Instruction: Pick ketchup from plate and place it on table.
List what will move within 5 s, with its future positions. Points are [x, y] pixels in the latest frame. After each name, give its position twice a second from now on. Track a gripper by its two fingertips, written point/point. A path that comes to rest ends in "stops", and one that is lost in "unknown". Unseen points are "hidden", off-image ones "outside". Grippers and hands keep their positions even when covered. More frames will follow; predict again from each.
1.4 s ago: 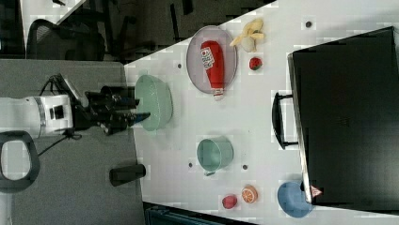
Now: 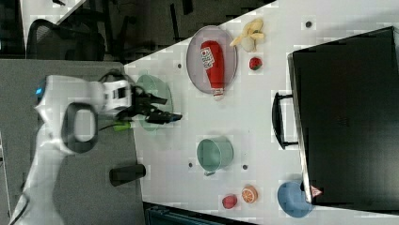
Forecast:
red ketchup bottle: [213, 67] [213, 67] [213, 67] [213, 67] [213, 64] [207, 63] [198, 64] [181, 70] [155, 81] [200, 111] [233, 131]
black robot gripper: [181, 117]/[167, 101] [196, 101]/[181, 89] [211, 86]/[194, 76] [226, 70]/[208, 64] [227, 65]/[211, 61] [220, 64]/[205, 61] [211, 65]/[196, 62] [195, 71]/[180, 68] [171, 84]/[157, 78] [214, 115]/[199, 108] [243, 135]/[228, 127]

